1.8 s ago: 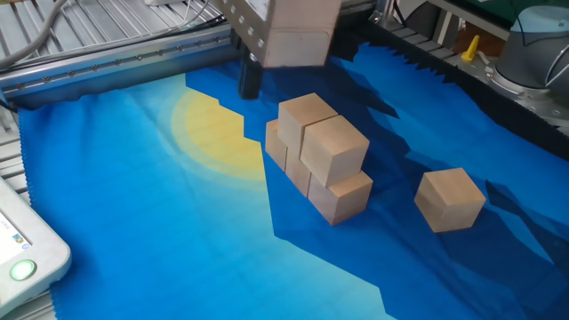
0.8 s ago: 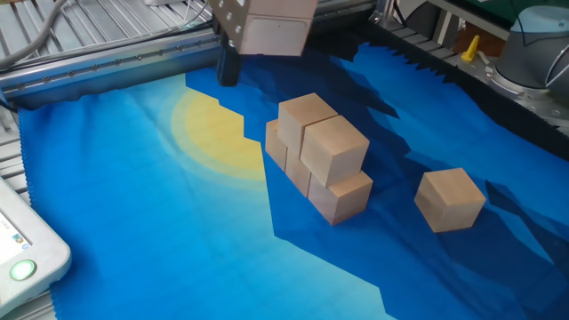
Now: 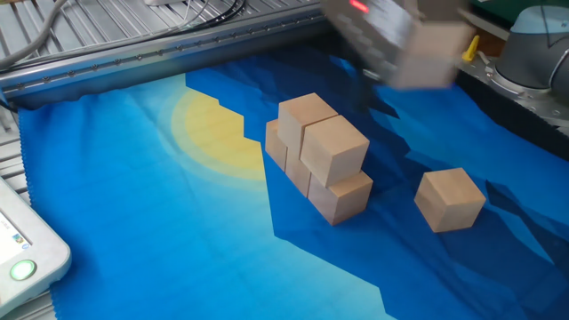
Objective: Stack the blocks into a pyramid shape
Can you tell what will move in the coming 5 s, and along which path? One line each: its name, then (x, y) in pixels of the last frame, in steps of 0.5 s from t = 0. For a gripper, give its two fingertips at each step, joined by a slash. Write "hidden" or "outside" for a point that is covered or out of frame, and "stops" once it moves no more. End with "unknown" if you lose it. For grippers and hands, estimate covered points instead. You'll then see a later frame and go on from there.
gripper: (342, 95)/(340, 91) (388, 121)/(385, 117) (384, 123)/(380, 118) (393, 119)/(390, 115) (382, 137)/(379, 133) (392, 185)/(388, 181) (437, 180)/(433, 176) (418, 186)/(415, 182) (398, 192)/(395, 188) (426, 201)/(404, 174) (456, 207)/(417, 160)

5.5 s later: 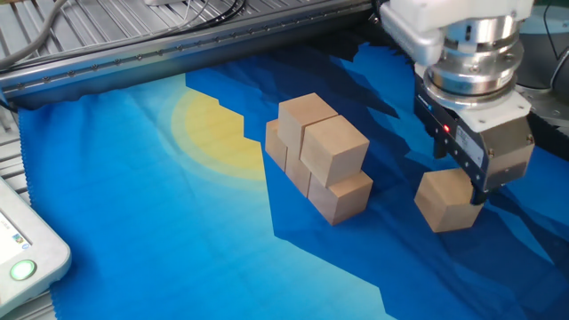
wooden cube: (450, 200) (449, 201) (449, 203) (449, 203) (450, 202) (455, 198) (448, 160) (438, 133) (421, 112) (404, 94) (383, 95)
gripper: (475, 190)/(446, 156) (476, 198)/(449, 164) (471, 205)/(444, 170) (469, 206)/(442, 171) (465, 199)/(449, 175) (460, 187)/(457, 183) (471, 158)/(467, 154) (437, 102)/(432, 100) (421, 84)/(417, 81) (410, 77)/(406, 74) (387, 78)/(383, 75)

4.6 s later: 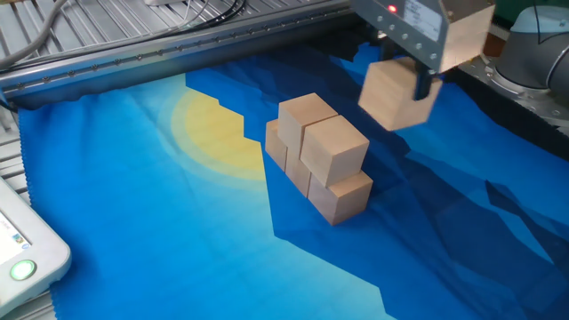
wooden cube: (400, 93) (379, 95) (381, 94) (386, 95) (389, 95) (385, 93) (375, 92) (366, 92) (363, 95) (361, 98) (359, 100)
gripper: (406, 76)/(402, 73) (386, 78)/(382, 75) (387, 77)/(383, 74) (392, 77)/(388, 74) (395, 78)/(391, 75) (394, 77)/(390, 74) (397, 79)/(394, 76) (373, 81)/(369, 78) (367, 74)/(364, 71) (367, 80)/(364, 77) (365, 83)/(362, 79)

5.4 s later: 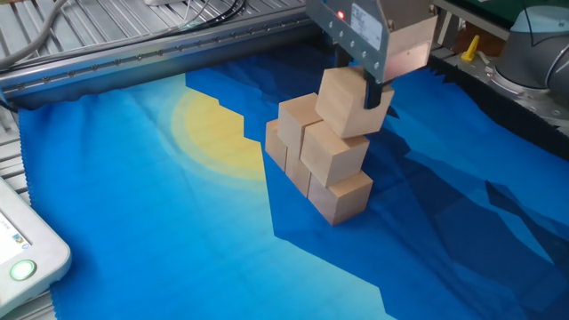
wooden cube: (355, 101) (342, 114) (340, 113) (351, 93) (340, 85) (334, 97) (330, 98) (326, 100) stops
gripper: (360, 84)/(357, 80) (351, 93)/(348, 89) (344, 100)/(341, 96) (357, 75)/(354, 72) (344, 66)/(340, 64) (338, 81)/(335, 78) (334, 83)/(331, 81) (331, 83)/(328, 80) stops

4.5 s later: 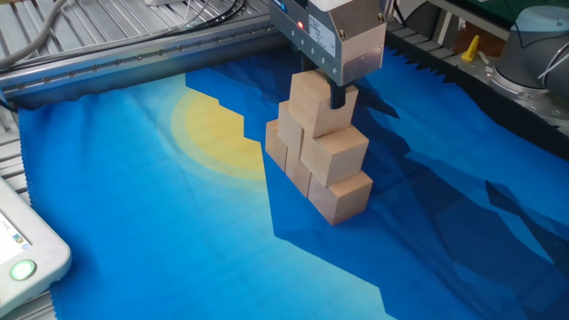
gripper: (326, 87)/(323, 84) (328, 84)/(325, 81) (329, 85)/(325, 83) (327, 88)/(324, 85) (327, 88)/(324, 85) (328, 88)/(324, 85) (332, 92)/(322, 83) (331, 92)/(321, 83) (344, 105)/(313, 79) (349, 111)/(308, 76) (352, 102)/(311, 68)

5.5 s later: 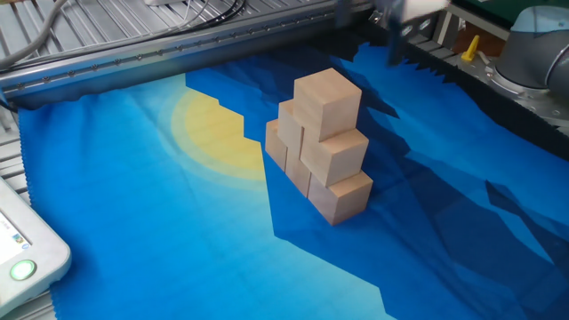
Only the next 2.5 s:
gripper: (366, 40)/(363, 37) (409, 13)/(405, 10) (433, 15)/(428, 11) (419, 45)/(415, 42) (403, 64)/(398, 60) (399, 72)/(394, 69)

